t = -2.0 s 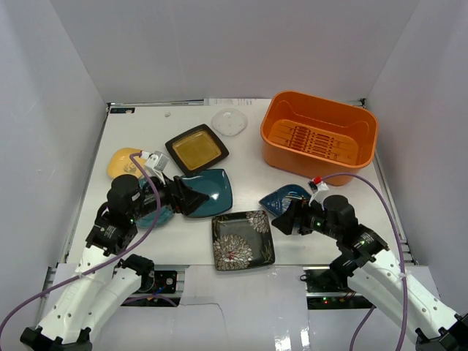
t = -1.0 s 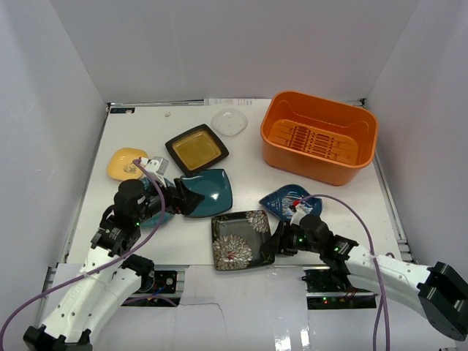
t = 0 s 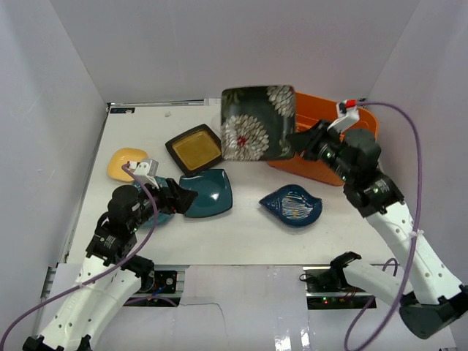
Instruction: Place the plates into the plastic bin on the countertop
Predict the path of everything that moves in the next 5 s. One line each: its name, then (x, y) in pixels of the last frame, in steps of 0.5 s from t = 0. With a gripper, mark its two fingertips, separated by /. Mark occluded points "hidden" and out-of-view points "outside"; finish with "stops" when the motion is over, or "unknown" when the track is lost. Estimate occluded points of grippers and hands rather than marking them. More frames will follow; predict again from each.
black floral square plate: (258, 123) (319, 115) (312, 135) (308, 142) stops
blue leaf-shaped dish: (292, 205) (292, 205) (292, 205) (292, 205) (292, 205) (292, 205) (293, 206) (292, 210) (271, 212) (269, 204) (273, 164)
robot's left gripper: (177, 189)/(197, 192) (180, 191)/(199, 195) (195, 203)/(212, 206) (216, 213)/(232, 212) (242, 210)/(259, 212) (254, 198)/(270, 204) (268, 199)/(276, 204) (269, 209)/(269, 209) (247, 213)/(247, 213) (247, 208)/(248, 208) (220, 179)/(240, 185)
robot's right gripper: (288, 135)/(289, 135) (339, 126)/(340, 127) (329, 147)/(330, 147) (326, 155)/(327, 157) (325, 145)/(344, 157) (319, 142)/(339, 150) (300, 159)/(315, 162) (292, 184)/(311, 186) (297, 195)/(315, 199) (291, 206)/(291, 206) (294, 173)/(295, 173)

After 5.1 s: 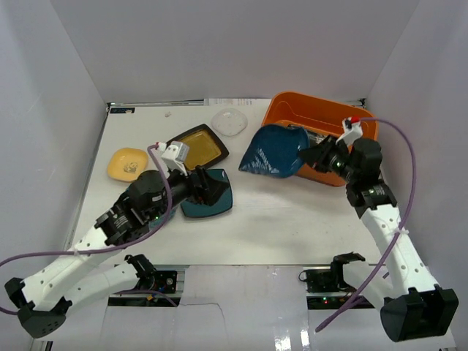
blue leaf-shaped dish: (275, 151) (311, 121) (312, 140) (312, 145) (316, 147) stops
teal square plate: (205, 193) (205, 193) (205, 193) (205, 193) (205, 193) (205, 193) (205, 193) (211, 196) (242, 190) (287, 106) (318, 123)
robot's left gripper: (208, 177)/(228, 183) (180, 197)/(203, 202) (177, 198)/(200, 203) (178, 198)/(200, 203) (178, 198)/(201, 203) (178, 196)/(202, 200) stops
robot's right gripper: (300, 151)/(300, 151) (334, 130)/(335, 131) (330, 144)/(331, 145) (328, 143)/(342, 153) (308, 130)/(326, 135) (244, 201)/(254, 203) (226, 197)/(231, 202) (231, 203)/(231, 203) (257, 208)/(257, 208) (314, 112)/(314, 112) (338, 130)/(338, 130)

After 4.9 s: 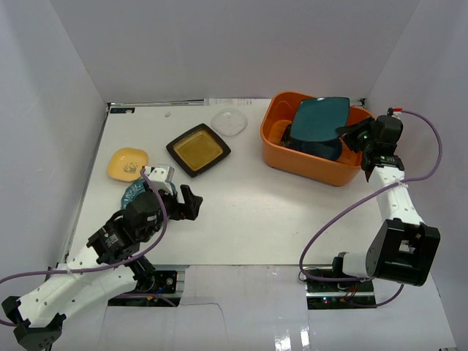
teal square plate: (320, 119) (312, 139) (314, 143) stops
black-rimmed mustard square plate: (198, 150) (198, 150) (198, 150) (198, 150) (198, 150) (198, 150) (198, 151) (198, 158) (210, 166) (224, 181) (244, 167)
robot's left gripper: (177, 193)/(201, 197) (179, 194)/(203, 197) (190, 179)/(215, 177) (168, 171)/(186, 160) (169, 170)/(182, 158) (176, 164)/(184, 154) (181, 162)/(182, 160) (177, 165)/(178, 163) (187, 166)/(188, 165) (197, 180)/(197, 179) (199, 180)/(203, 180)
robot's right gripper: (338, 129)/(338, 129) (330, 148)/(330, 148) (328, 137)/(342, 151) (311, 139)/(328, 146) (265, 179)/(282, 178) (259, 183)/(275, 181) (257, 183)/(273, 181) (257, 180)/(273, 177) (248, 182)/(262, 180) (244, 175)/(248, 175) (268, 152)/(268, 152)

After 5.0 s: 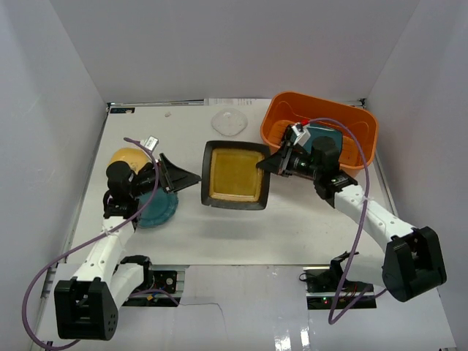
black-rimmed mustard square plate: (235, 175) (314, 102) (316, 133) (315, 138) stops
teal scalloped round plate: (150, 202) (150, 202) (150, 202) (150, 202) (150, 202) (150, 202) (150, 202) (157, 204) (200, 190) (310, 110) (322, 127)
robot's left gripper: (198, 180)/(200, 178) (212, 197)/(222, 206) (200, 191)/(216, 203) (196, 190)/(214, 200) (190, 186)/(209, 195) (157, 160)/(181, 164) (156, 170)/(180, 172) (156, 170)/(180, 172) (156, 170)/(180, 172) (167, 171)/(189, 173) (186, 171)/(208, 172)
robot's right gripper: (258, 162)/(258, 163) (340, 103)/(340, 104) (335, 133)/(336, 134) (333, 135)/(343, 145) (326, 115)/(346, 125) (206, 195)/(221, 193) (167, 201)/(177, 203) (176, 206)/(176, 206) (217, 193)/(217, 193) (326, 122)/(327, 122) (344, 141)/(345, 141)

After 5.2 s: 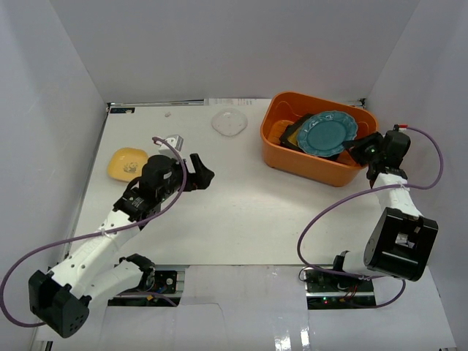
teal scalloped round plate: (327, 134) (322, 136) (316, 137) stops
clear glass plate: (230, 122) (230, 122) (230, 122) (229, 127) (224, 143) (218, 164) (236, 161) (283, 129) (316, 133) stops
small yellow dish: (127, 165) (127, 165) (127, 165) (127, 165) (127, 165) (127, 165) (127, 165) (127, 165) (127, 165) (127, 165) (161, 158)
robot's left gripper: (191, 174)/(213, 173) (203, 161)/(222, 154) (205, 142)/(218, 134) (216, 132)/(221, 129) (200, 147)/(200, 147) (200, 174)/(200, 174) (190, 183)/(203, 179) (144, 176)/(162, 161) (112, 192)/(123, 172) (119, 189)/(126, 176) (138, 176)/(138, 176)
robot's right gripper: (344, 142)/(344, 143) (338, 133)/(348, 148) (327, 135)/(342, 146) (292, 159)/(307, 163) (265, 167)/(282, 166) (229, 175)/(247, 169) (237, 168)/(237, 168) (320, 122)/(320, 122) (328, 135)/(340, 142) (322, 132)/(340, 139) (253, 159)/(269, 155)

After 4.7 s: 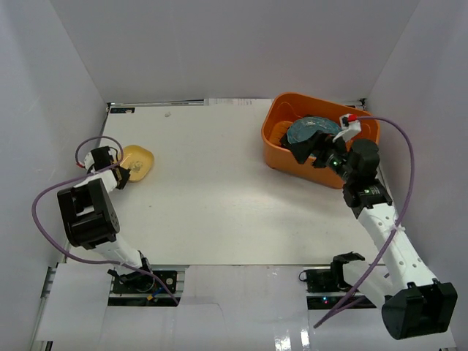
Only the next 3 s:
small yellow dish: (135, 163) (181, 155) (211, 168) (230, 158) (299, 120) (323, 129) (315, 130)
robot's left gripper: (126, 179)/(126, 179) (168, 166)/(168, 166) (193, 178)/(193, 178) (192, 179)/(201, 177) (199, 173)/(214, 178) (205, 179)/(219, 188) (202, 176)/(217, 185)
robot's right gripper: (290, 145)/(308, 146) (226, 166)/(243, 159) (225, 164)/(246, 155) (232, 161)/(233, 161) (329, 114)/(329, 114) (344, 133)/(348, 136) (338, 117)/(358, 126)

